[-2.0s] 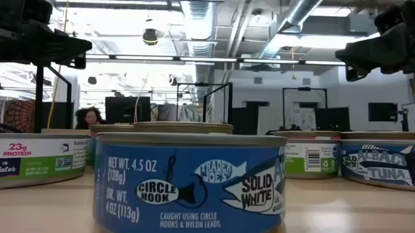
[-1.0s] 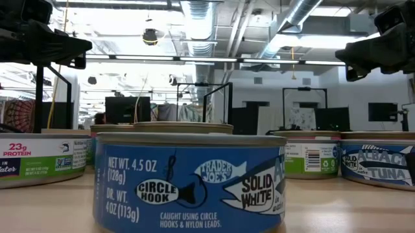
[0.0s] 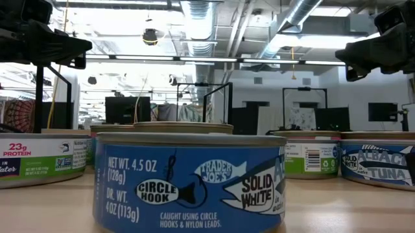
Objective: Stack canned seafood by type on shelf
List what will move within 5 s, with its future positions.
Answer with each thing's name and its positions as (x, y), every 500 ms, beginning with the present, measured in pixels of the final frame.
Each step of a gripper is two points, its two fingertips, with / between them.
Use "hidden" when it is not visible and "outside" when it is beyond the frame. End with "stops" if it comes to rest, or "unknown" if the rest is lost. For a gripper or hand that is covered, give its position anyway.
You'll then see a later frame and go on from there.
robot's left gripper: (87, 55)/(87, 55) (87, 51)/(87, 51) (89, 44)/(89, 44) (93, 44)/(93, 44) (95, 19)/(95, 19) (120, 11)/(120, 11) (151, 40)/(148, 36) (164, 53)/(162, 50) (161, 34)/(156, 28) (148, 9)/(145, 3) outside
robot's right gripper: (344, 51)/(335, 57) (344, 51)/(335, 57) (344, 51)/(335, 57) (344, 46)/(334, 52) (341, 40)/(332, 50) (332, 37)/(326, 47) (323, 62)/(319, 70) (308, 61)/(304, 70) (294, 53)/(287, 63) (296, 41)/(286, 55) (300, 35)/(288, 51)

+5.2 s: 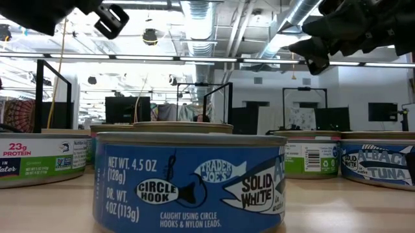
robot's left gripper: outside outside outside (163, 20)/(162, 17) (90, 92)/(85, 88) (68, 110)/(69, 110) (69, 133)/(69, 133) (59, 122)/(59, 122) (31, 115)/(23, 115) (49, 116)/(19, 122) (48, 116)/(15, 123)
robot's right gripper: (301, 30)/(288, 48) (299, 22)/(287, 41) (289, 26)/(280, 44) (272, 45)/(267, 61) (281, 50)/(273, 66) (280, 47)/(272, 63) (283, 43)/(274, 60) (284, 43)/(275, 60) (284, 43)/(275, 59) (284, 43)/(275, 59) (280, 43)/(270, 60)

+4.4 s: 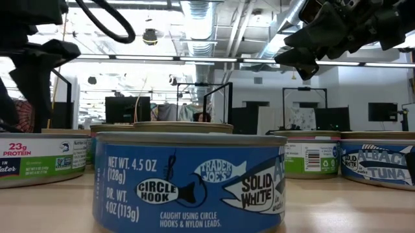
green and white tuna can: (57, 150) (57, 150) (57, 150) (57, 150) (57, 150) (56, 150) (48, 141) (39, 130) (34, 123) stops
robot's left gripper: (49, 116)/(20, 121) (46, 116)/(14, 123) (64, 111)/(33, 119) (45, 114)/(15, 124) (51, 130)/(21, 145) (34, 140)/(32, 141) (14, 145)/(14, 145) (3, 149)/(3, 149) outside (29, 59)/outside (65, 74)/(11, 60)
robot's right gripper: (284, 43)/(275, 60) (282, 38)/(271, 55) (276, 48)/(267, 64) (277, 48)/(268, 64) (274, 41)/(265, 58) (274, 41)/(265, 58) (274, 41)/(265, 58) (274, 41)/(265, 58) (274, 41)/(265, 58) (275, 45)/(267, 62) (279, 52)/(269, 71)

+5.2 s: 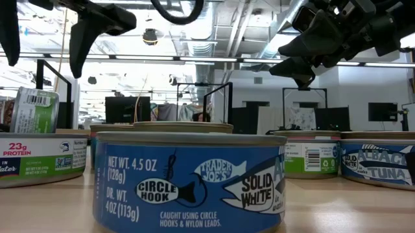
green and white tuna can: (34, 121) (59, 103) (85, 85) (111, 67) (112, 79) (103, 96) (94, 107) (90, 112) (90, 117) (90, 119) (90, 121)
robot's left gripper: (69, 77)/(13, 66) (59, 111)/(3, 107) (48, 108)/(20, 106) (109, 66)/(106, 62) (114, 76)/(114, 70) (99, 96)/(99, 89) (88, 105)/(87, 98) (89, 110)/(88, 103) (87, 111)/(85, 107) (104, 100)/(104, 96) (148, 83)/(146, 78)
robot's right gripper: (279, 53)/(269, 72) (279, 52)/(269, 71) (279, 51)/(269, 70) (276, 54)/(267, 73) (277, 56)/(266, 73) (277, 51)/(265, 69) (272, 56)/(262, 72) (271, 57)/(262, 73) (271, 57)/(262, 73) (271, 61)/(263, 77) (289, 61)/(281, 75)

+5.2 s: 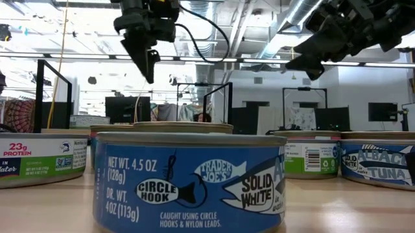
green and white tuna can: (23, 160) (23, 160) (23, 160) (23, 160) (23, 160) (23, 160) (28, 160) (15, 157) (15, 156) (45, 146) (63, 140)
blue tuna can: (136, 148) (136, 148) (136, 148) (136, 148) (136, 148) (136, 148) (136, 148) (138, 148) (138, 148) (147, 147) (153, 147)
robot's left gripper: (149, 84)/(144, 78) (122, 83)/(109, 69) (75, 86)/(52, 68) (62, 91)/(52, 71) outside outside outside outside outside (31, 118)/(31, 118) (41, 117)/(41, 117)
robot's right gripper: (293, 51)/(285, 66) (297, 48)/(287, 64) (279, 23)/(274, 41) (273, 3)/(265, 26) outside/(218, 24) outside/(207, 11) outside/(208, 9) outside/(204, 14) outside/(204, 14) outside/(204, 21) outside/(207, 21)

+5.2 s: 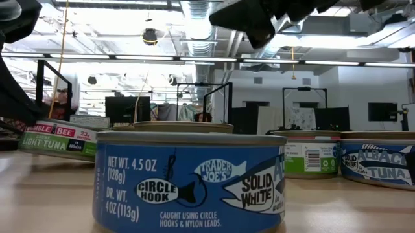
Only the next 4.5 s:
green and white tuna can: (63, 140) (63, 140) (62, 140) (60, 140) (58, 139) (48, 144) (34, 153) stops
robot's left gripper: (40, 117)/(40, 117) (42, 115)/(42, 115) (39, 118)/(39, 118) (39, 116)/(39, 116) (36, 122)/(36, 123) (31, 82)/(31, 82) (60, 70)/(60, 70) (7, 97)/outside (20, 133)/outside outside
robot's right gripper: outside/(209, 20) outside/(202, 12) outside outside outside outside/(208, 9) (234, 19)/(214, 44) (238, 2)/(218, 31) (238, 5)/(219, 34) (239, 7)/(220, 36)

